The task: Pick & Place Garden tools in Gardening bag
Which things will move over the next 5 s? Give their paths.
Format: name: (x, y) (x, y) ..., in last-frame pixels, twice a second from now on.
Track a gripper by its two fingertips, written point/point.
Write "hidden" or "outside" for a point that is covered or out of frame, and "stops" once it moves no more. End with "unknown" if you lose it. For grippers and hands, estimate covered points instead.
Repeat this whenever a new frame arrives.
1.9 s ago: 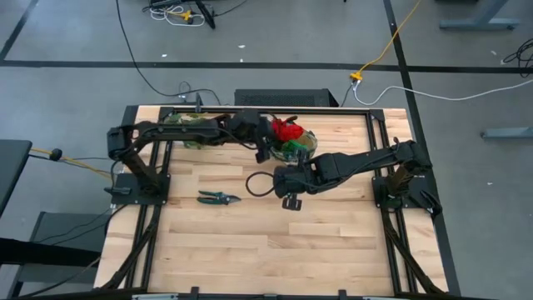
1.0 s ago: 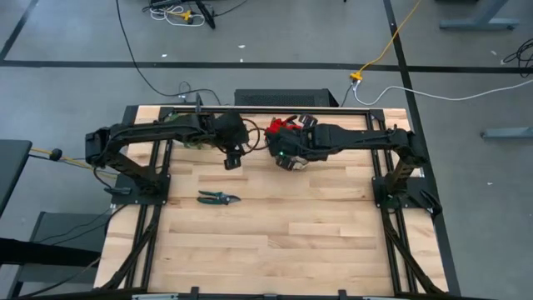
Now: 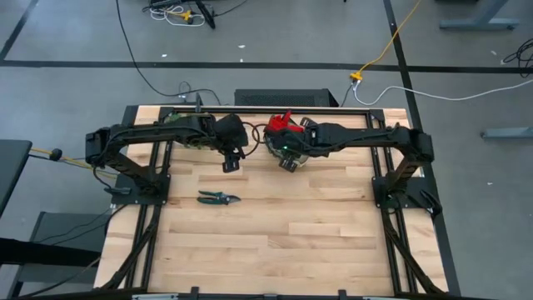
green pruning shears: (218, 198) (218, 198) (218, 198) (218, 198) (218, 198) (218, 198) (219, 198) (219, 198) (229, 192) (242, 184) (257, 171)
robot's left gripper: (241, 144)/(242, 156) (237, 144)/(238, 156) (216, 162)/(216, 174) (204, 181)/(203, 193) (209, 182)/(208, 193) (209, 185)/(209, 193) (209, 188)/(209, 196) (208, 192)/(208, 196) (216, 188)/(216, 191) (230, 179)/(230, 181) (247, 166)/(247, 169)
robot's right gripper: (288, 145)/(290, 143) (286, 156)/(287, 154) (280, 178)/(281, 175) (277, 193)/(278, 190) (276, 193)/(276, 190) (276, 193)/(276, 190) (274, 193)/(275, 190) (274, 193)/(275, 190) (276, 193)/(277, 190) (290, 178)/(292, 175) (299, 165)/(300, 163)

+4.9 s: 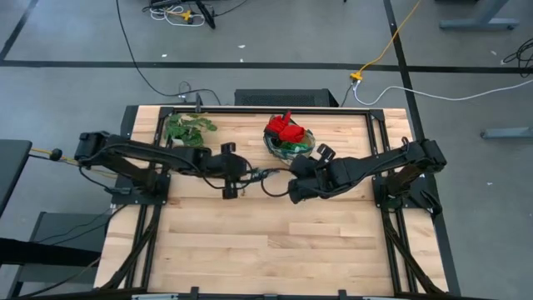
green pruning shears: (258, 176) (253, 152) (253, 144) (254, 142) (254, 141) (254, 140) (254, 140) (255, 140) (255, 140) (267, 137) (285, 136)
robot's left gripper: (246, 171)/(246, 174) (246, 146)/(247, 149) (244, 142)/(245, 145) (245, 140)/(246, 143) (245, 138)/(246, 141) (246, 138)/(247, 141) (246, 138)/(248, 141) (246, 138)/(248, 140) (246, 137)/(247, 140) (243, 133)/(247, 142) (240, 134)/(243, 142)
robot's right gripper: (299, 166)/(301, 164) (288, 166)/(290, 164) (268, 174)/(269, 172) (269, 161)/(271, 159) (266, 155)/(268, 153) (264, 150)/(268, 143) (261, 143)/(266, 136) (251, 137)/(255, 131) (252, 134)/(253, 133) (259, 133)/(260, 131) (279, 122)/(280, 120)

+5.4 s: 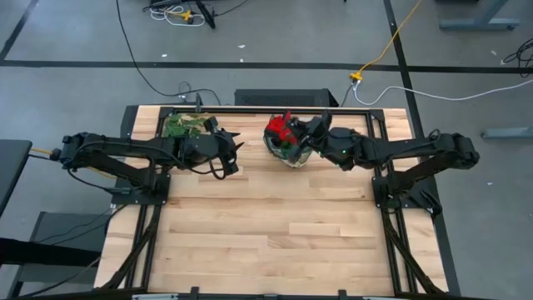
green pruning shears: (294, 137) (292, 140) (289, 143) (288, 146) (288, 148) stops
robot's right gripper: (286, 121)/(288, 120) (285, 133)/(286, 132) (287, 135)/(288, 134) (289, 142)/(290, 141) (290, 146)/(291, 144) (288, 150)/(290, 148) (287, 151)/(290, 147) (286, 149)/(289, 145) (288, 147)/(291, 143) (294, 146)/(296, 142) (297, 147)/(300, 143)

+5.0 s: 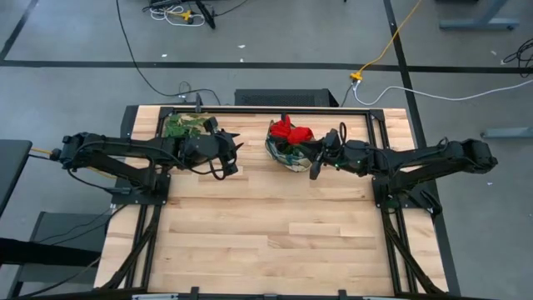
robot's left gripper: (239, 134)/(243, 142) (239, 145)/(241, 153) (229, 155)/(231, 163) (222, 165)/(223, 172) (221, 170)/(222, 178) (221, 168)/(222, 176) (221, 168)/(222, 176) (209, 158)/(210, 166) (191, 148)/(190, 155) (187, 145)/(187, 152) (186, 137)/(187, 144)
robot's right gripper: (297, 147)/(300, 143) (295, 157)/(297, 153) (301, 165)/(303, 162) (314, 171)/(315, 167) (319, 173)/(319, 170) (319, 175)/(319, 172) (318, 176)/(319, 173) (323, 172)/(324, 169) (339, 158)/(339, 156) (359, 141)/(359, 139) (363, 135)/(363, 133)

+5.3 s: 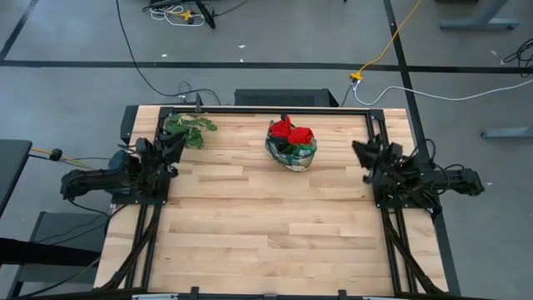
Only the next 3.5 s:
robot's left gripper: (185, 133)/(186, 139) (185, 132)/(186, 139) (185, 134)/(187, 140) (203, 148)/(204, 155) (207, 154)/(209, 161) stops
robot's right gripper: (353, 143)/(354, 140) (334, 172)/(334, 168) stops

